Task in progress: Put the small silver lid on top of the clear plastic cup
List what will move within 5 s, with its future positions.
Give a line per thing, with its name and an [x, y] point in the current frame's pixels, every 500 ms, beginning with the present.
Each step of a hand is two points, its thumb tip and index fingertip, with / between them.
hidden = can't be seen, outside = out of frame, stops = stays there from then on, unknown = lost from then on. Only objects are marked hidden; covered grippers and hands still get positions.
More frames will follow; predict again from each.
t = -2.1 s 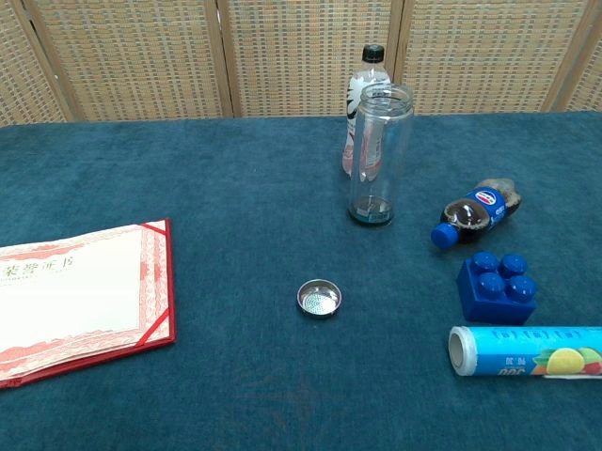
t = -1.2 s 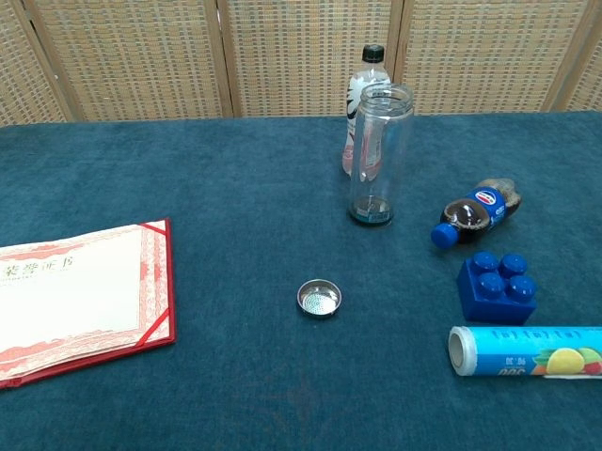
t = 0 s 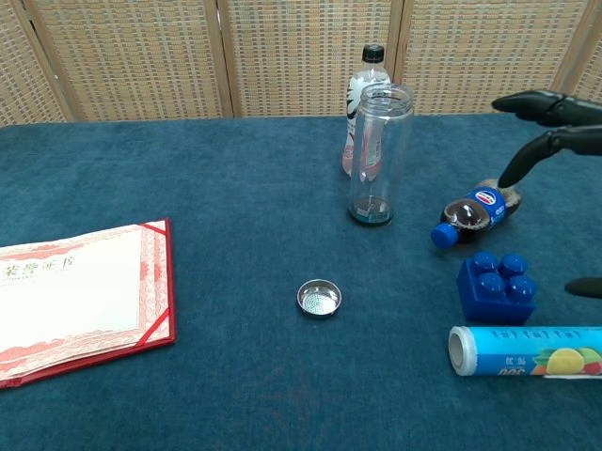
five-fingered robot hand: [567, 287]/[502, 184] [476, 294]/[423, 216] [397, 295]/[355, 231] [353, 291]/[326, 250] [338, 286]/[318, 262] [326, 295]/[308, 273] [322, 300]/[306, 279] [320, 301]/[305, 282] [318, 299]/[311, 287] [319, 297]/[314, 287] [322, 290]/[318, 284]

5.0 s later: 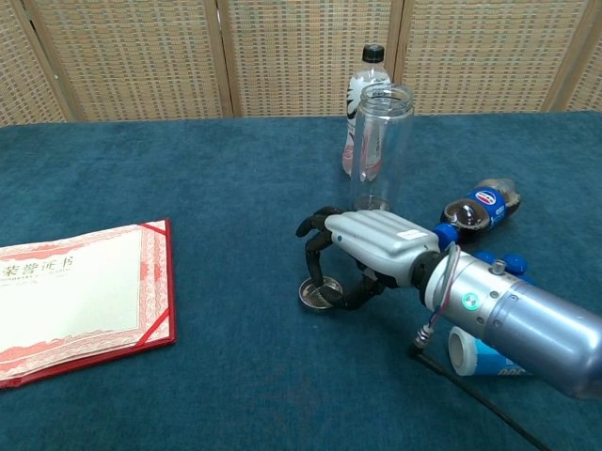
small silver lid: [321, 293] [330, 275] [362, 213] [381, 140] [380, 86] [374, 65] [385, 66] [398, 81] [394, 86] [389, 91] [386, 98]
five-fingered robot hand: [322, 290]/[318, 284] [331, 269]/[327, 263] [365, 201]/[362, 195] [386, 124]/[382, 118] [384, 69]/[380, 63] [378, 47]/[375, 42] [389, 50]/[386, 44] [402, 66]/[399, 60] [400, 76]/[396, 70] [397, 82]/[392, 75] [404, 95]/[385, 47]

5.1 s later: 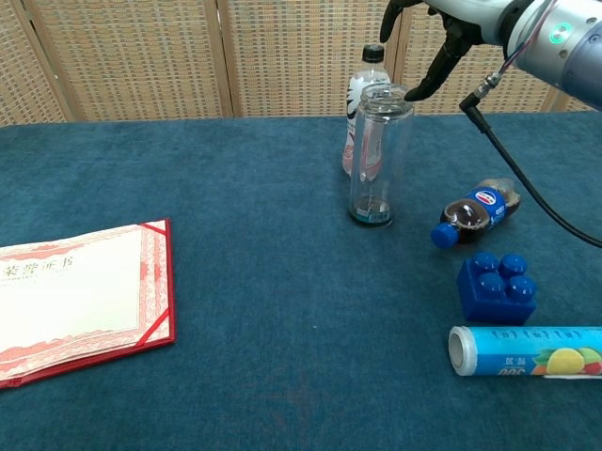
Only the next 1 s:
five-fingered robot hand: [406, 98]/[384, 39] [466, 76]/[440, 6] outside

